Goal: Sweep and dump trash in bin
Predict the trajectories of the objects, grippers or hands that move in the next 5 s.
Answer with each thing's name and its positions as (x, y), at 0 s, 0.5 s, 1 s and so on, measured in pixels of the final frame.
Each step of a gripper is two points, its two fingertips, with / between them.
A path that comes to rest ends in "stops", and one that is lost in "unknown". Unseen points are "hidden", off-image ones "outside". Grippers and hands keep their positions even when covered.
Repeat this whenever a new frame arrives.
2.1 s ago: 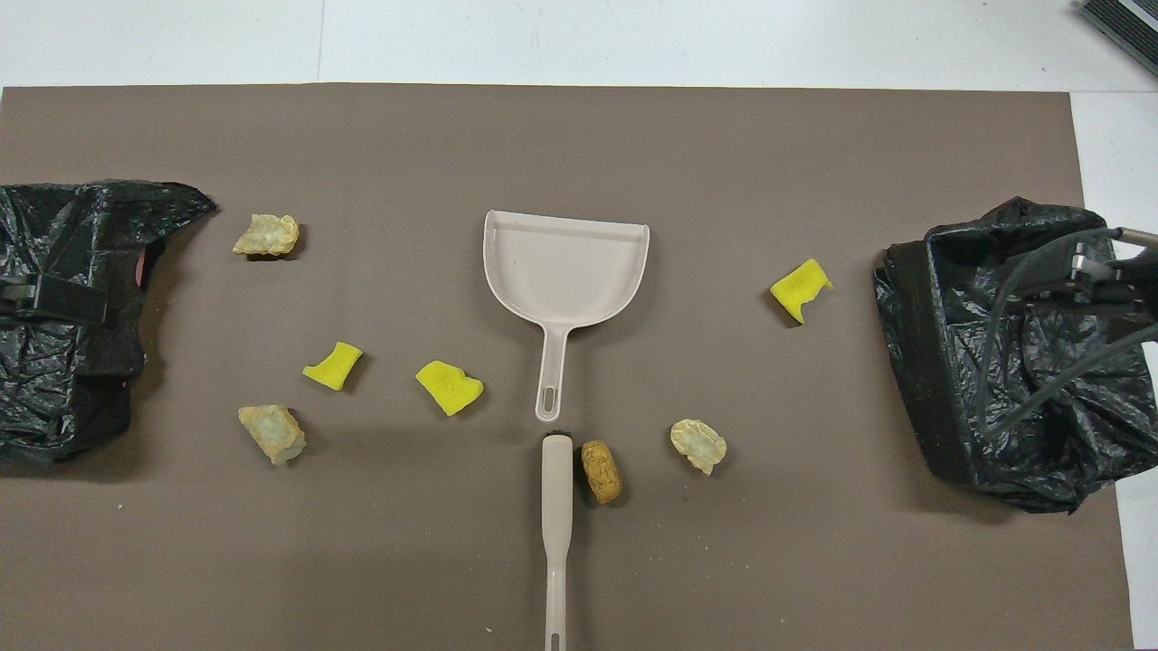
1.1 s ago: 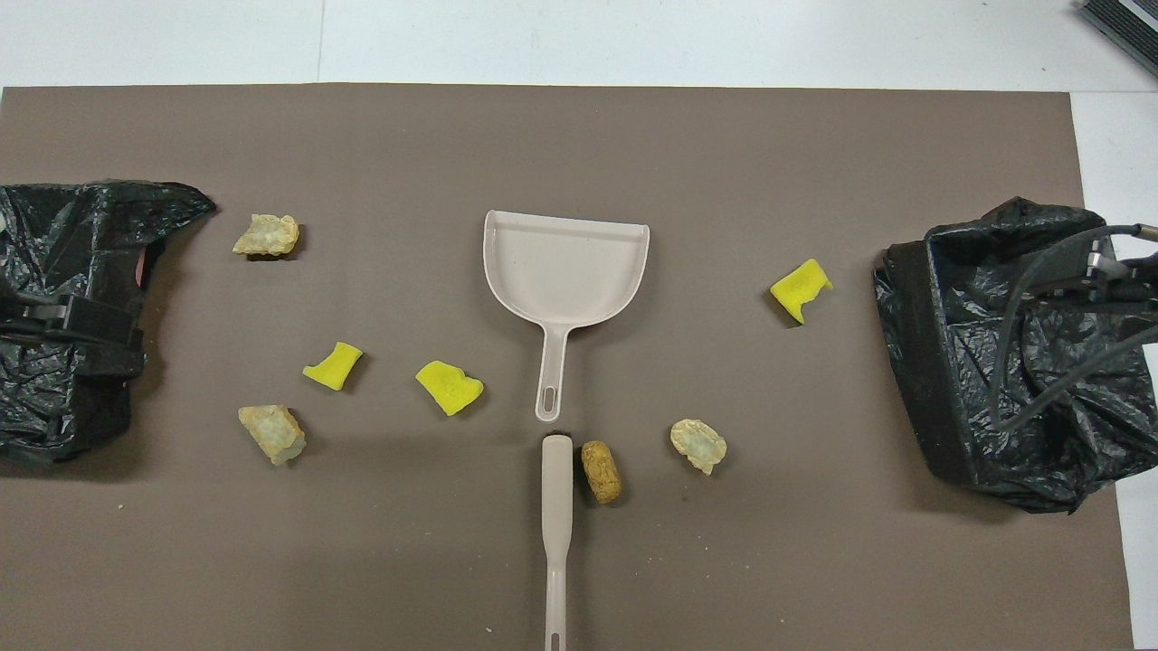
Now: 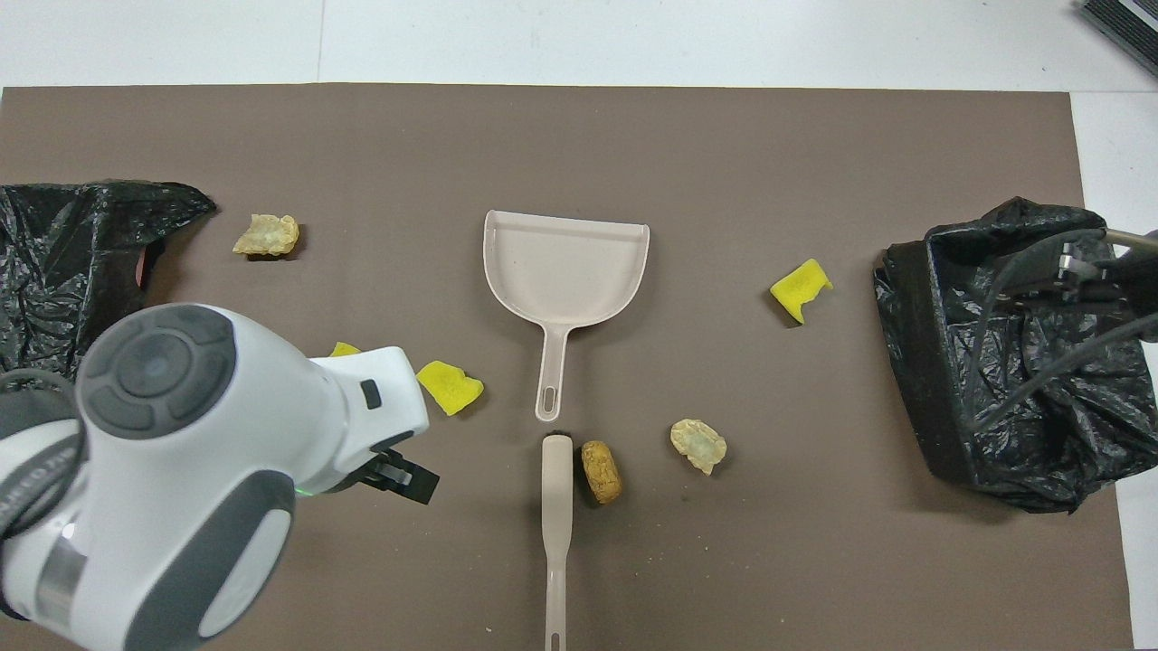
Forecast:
beige dustpan: (565, 293) (565, 293) (565, 293) (565, 293) (565, 293) (565, 293) (565, 293) (554, 287) (550, 262) (567, 258) (588, 287)
beige hand brush: (555, 541) (555, 541) (555, 541) (555, 541) (555, 541) (555, 541) hidden (492, 519) (459, 508) (377, 498) (291, 492)
wide yellow sponge scrap: (449, 385) (449, 385) (449, 385) (449, 385) (449, 385) (449, 385) (449, 385) (449, 385) (434, 379) (421, 373) (420, 373)
robot's left gripper: (412, 479)/(334, 445) (518, 523)/(442, 495) (579, 571)/(510, 552) (585, 589)/(522, 578) (576, 589)/(521, 580) (557, 586)/(539, 583) (539, 571)/(520, 569) (519, 561)/(500, 560) (461, 543)/(442, 540) (384, 526)/(363, 526) (314, 522)/(292, 530)
robot's right gripper: (1097, 327)/(992, 298) (1013, 285)/(916, 264) (868, 280)/(779, 272) (687, 317)/(606, 310) (602, 335)/(530, 332) (577, 344)/(518, 343) (573, 356)/(532, 357) (563, 354)/(541, 354) (595, 328)/(573, 337) (649, 293)/(636, 314) (678, 280)/(677, 303)

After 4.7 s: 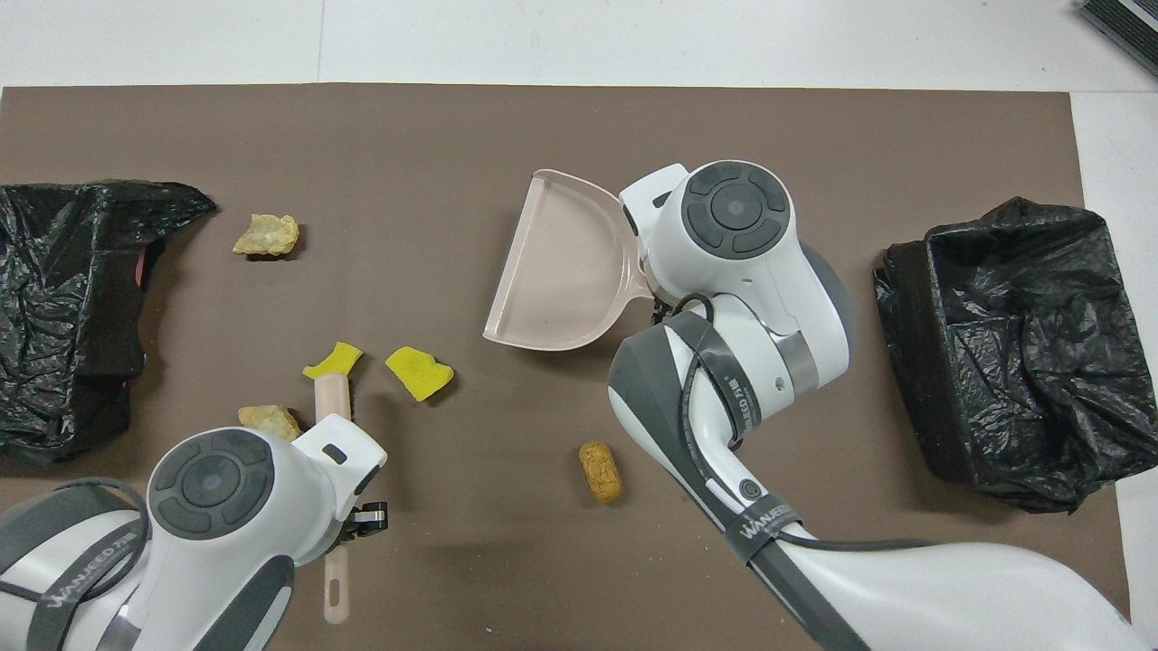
beige dustpan: (579, 268) (595, 302) (598, 317) (597, 328) stops
beige hand brush: (335, 497) (259, 488) (270, 478) (313, 445) (419, 418) (523, 416) (485, 383) (344, 333) (213, 299) (218, 294) (310, 312)
small yellow sponge scrap: (333, 365) (333, 365) (333, 365) (358, 348) (444, 301) (480, 286) stops
wide yellow sponge scrap: (420, 373) (420, 373) (420, 373) (428, 372) (489, 371) (592, 351) stops
pale striped bread chunk: (271, 432) (271, 432) (282, 426) (339, 392) (444, 363) (559, 353) (552, 351) stops
pale striped bread chunk: (266, 235) (266, 235) (266, 235) (266, 235) (266, 235) (266, 235) (266, 235) (266, 235) (266, 235) (292, 235) (373, 252)
robot's left gripper: (348, 528)/(326, 531) (287, 511)/(266, 523) (296, 503)/(279, 514) (327, 469)/(309, 475) (428, 433)/(409, 436) (532, 449)/(513, 448) (497, 416)/(478, 416) (359, 362)/(338, 364) (207, 334)/(186, 332) (201, 328)/(182, 324) (306, 342)/(288, 336)
robot's right gripper: (669, 282)/(662, 305) (674, 282)/(676, 306) (671, 287)/(675, 310) (665, 297)/(670, 319) (663, 299)/(667, 321) (663, 299)/(667, 321) (662, 297)/(666, 319) (663, 303)/(668, 325) (668, 313)/(668, 336) stops

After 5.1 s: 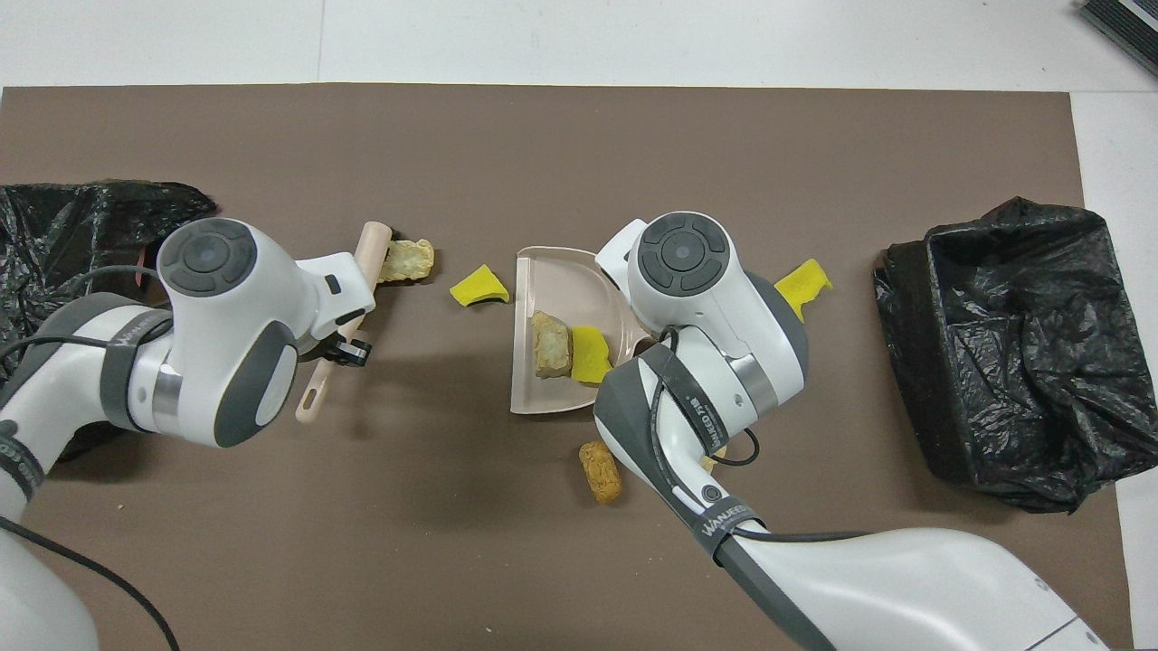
beige dustpan: (593, 333) (595, 336) (599, 338) (673, 305) (820, 258) (1017, 284) (1119, 322) (1124, 350) (1105, 370) (1129, 375) (1117, 348)
beige hand brush: (344, 320) (472, 383) (487, 392) (443, 382) (456, 404) (504, 480) (518, 510) stops
small yellow sponge scrap: (480, 286) (566, 291) (586, 289) (665, 257) (815, 208) (1000, 232) (1109, 271) (1092, 300) (1030, 323) (1001, 332) (984, 322)
wide yellow sponge scrap: (590, 353) (599, 356) (610, 363) (687, 334) (841, 293) (1037, 317) (1145, 353) (1147, 375) (1095, 397) (1049, 424) (1048, 420)
pale striped bread chunk: (550, 344) (563, 340) (583, 338) (660, 307) (811, 265) (1003, 290) (1117, 326) (1112, 349) (1056, 363) (1022, 374) (1017, 371)
pale striped bread chunk: (405, 260) (528, 298) (546, 307) (622, 275) (768, 229) (955, 260) (1059, 301) (1047, 335) (992, 369) (977, 382) (977, 382)
robot's left gripper: (338, 354)/(320, 348) (471, 413)/(453, 410) (492, 425)/(474, 423) (419, 396)/(401, 397) (461, 425)/(443, 428) (523, 513)/(505, 517) (535, 547)/(516, 550) (540, 496)/(478, 514) (480, 373)/(413, 393) (381, 293)/(312, 305) (263, 279)/(185, 282)
robot's right gripper: (668, 316)/(668, 338) (671, 320)/(671, 342) (675, 322)/(675, 344) (728, 285)/(727, 308) (923, 241)/(923, 267) (1133, 258)/(1136, 285) outside outside outside outside outside

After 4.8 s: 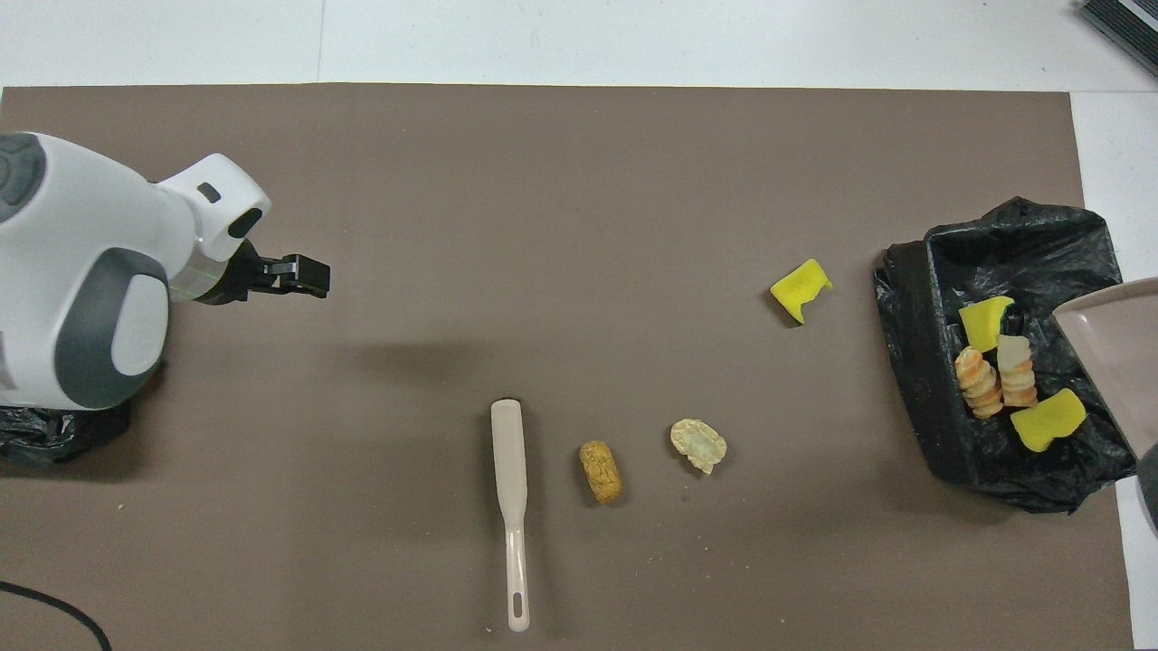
beige dustpan: (1156, 371) (1061, 319) (928, 252) (757, 186) (631, 177) (556, 208) (516, 235) (510, 242) (507, 251) stops
robot's left gripper: (318, 286)/(244, 290) (204, 284)/(124, 288) (150, 284)/(57, 283) (153, 302)/(60, 300) (152, 306)/(59, 304) (145, 305)/(52, 305) (148, 310)/(55, 309) (157, 312)/(63, 310) (177, 304)/(84, 299) (216, 281)/(125, 273) (356, 262)/(275, 254)
robot's right gripper: outside outside (1030, 273)/(1020, 304) (844, 229)/(820, 248) (665, 248)/(640, 255) (552, 281)/(528, 281) (526, 299)/(503, 298) (518, 304)/(495, 304) (521, 301)/(484, 301) (554, 322)/(482, 322) (609, 443)/(528, 450)

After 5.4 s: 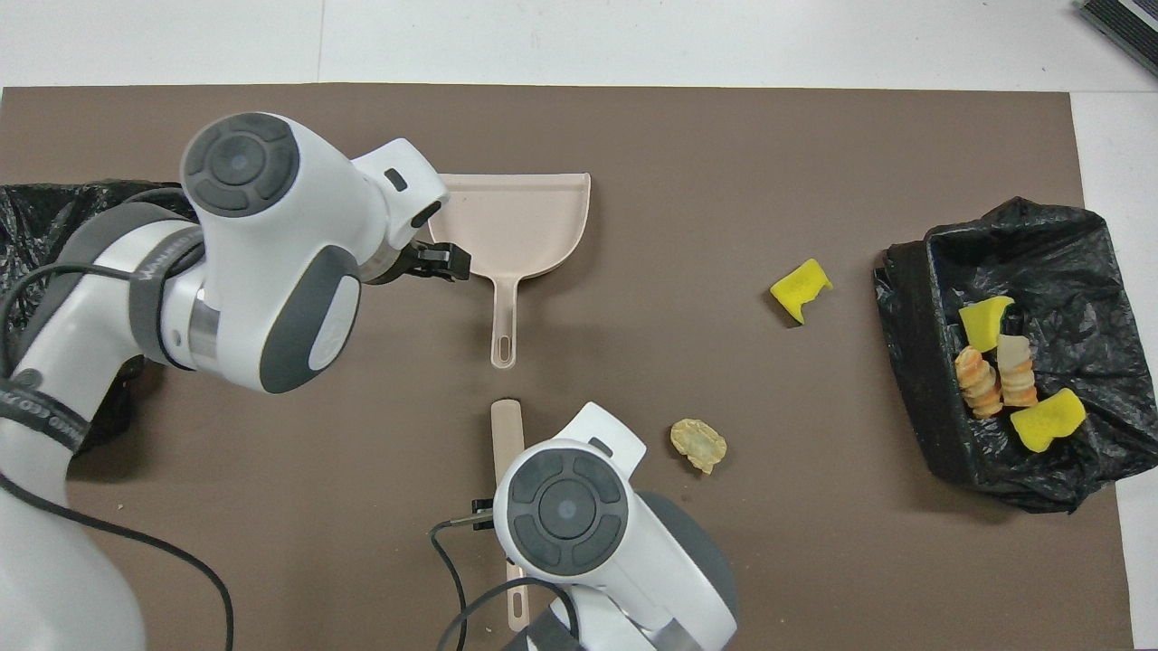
beige dustpan: (507, 253) (507, 253) (507, 252) (497, 236) (472, 225) (451, 244) (432, 318) (444, 373) (482, 436) (510, 446) (521, 438)
beige hand brush: (512, 514) (512, 514) (512, 514) (512, 511) (560, 477) (673, 405) (818, 318) (845, 319) (799, 341) (713, 381) (648, 420)
notched yellow sponge scrap: (800, 289) (800, 289) (800, 289) (800, 289) (800, 289) (800, 289) (800, 289) (798, 288) (749, 298) (650, 338) (573, 367)
robot's left gripper: (450, 271)/(376, 264) (515, 304)/(448, 297) (526, 324)/(469, 321) (502, 312)/(480, 311) (446, 288)/(423, 283) (378, 314)/(360, 300) (326, 346)/(321, 323) (328, 386)/(328, 362) (379, 454)/(379, 430) (418, 496)/(413, 472) (420, 479)/(412, 457)
robot's right gripper: (585, 500)/(507, 510) (552, 551)/(481, 561) (545, 574)/(477, 585) (524, 573)/(504, 576) (537, 553)/(517, 553) (674, 481)/(652, 478) (830, 376)/(809, 376) (886, 364)/(865, 366) (825, 383)/(805, 387) (718, 425)/(700, 430) (684, 486)/(667, 496)

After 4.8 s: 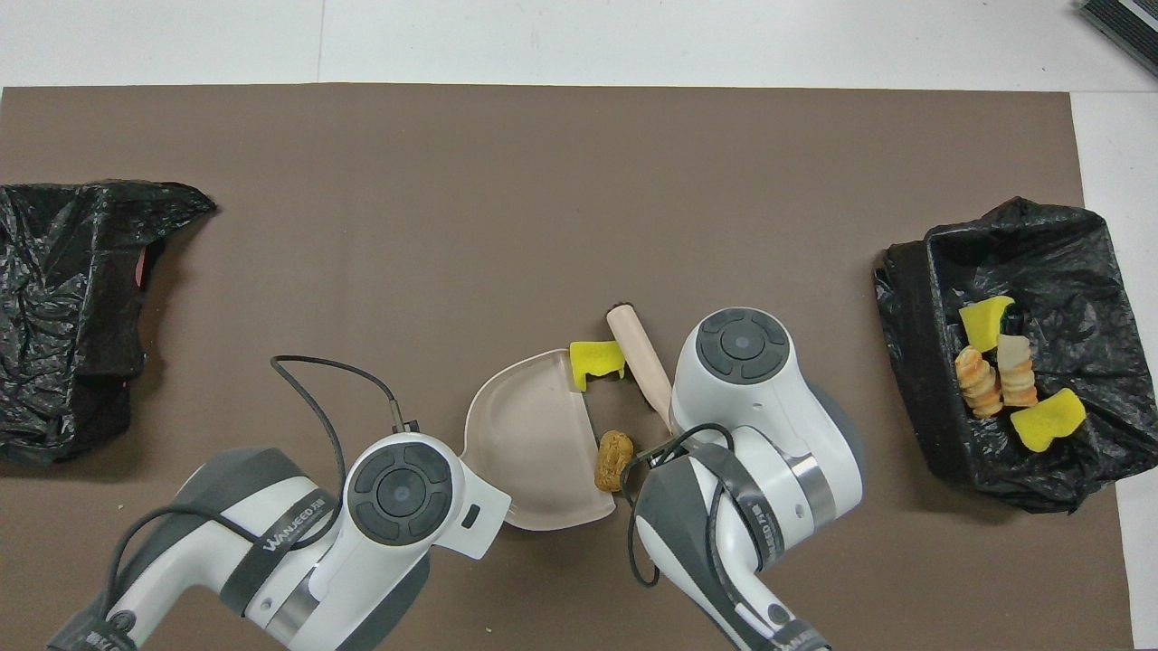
beige dustpan: (523, 445) (519, 430) (518, 423) (519, 424) (519, 425) (521, 425) (522, 412) (506, 374) (455, 317) (376, 267) (309, 246)
beige hand brush: (666, 405) (625, 439) (665, 434) (756, 421) (750, 443) (667, 452) (612, 429) (615, 413) (606, 450) (576, 499) (561, 510)
notched yellow sponge scrap: (595, 362) (543, 373) (522, 378) (524, 380) (526, 382) (529, 381) (534, 368) (516, 331) (460, 274) (385, 224) (324, 201)
brown oblong nugget: (613, 461) (565, 467) (545, 470) (546, 471) (546, 472) (549, 472) (553, 460) (536, 422) (483, 367) (403, 320) (333, 302)
pale oval bread piece: hidden hidden (698, 445) (698, 445) (684, 445) (619, 438) (572, 418) (549, 378) (498, 321) (421, 273) (356, 253)
robot's left gripper: (425, 490)/(419, 467) (420, 472)/(412, 450) (420, 469)/(413, 447) (420, 469)/(414, 447) (422, 470)/(416, 448) (423, 469)/(417, 447) (429, 465)/(423, 442) (416, 424)/(409, 402) (358, 362)/(350, 341) (268, 306)/(263, 284) (151, 279)/(148, 255)
robot's right gripper: (702, 456)/(685, 464) (652, 512)/(634, 521) (685, 492)/(667, 501) (803, 478)/(783, 484) (789, 511)/(769, 515) (674, 522)/(656, 524) (615, 487)/(596, 489) (637, 473)/(617, 476) (630, 513)/(609, 514) (576, 575)/(557, 575) (571, 573)/(551, 574)

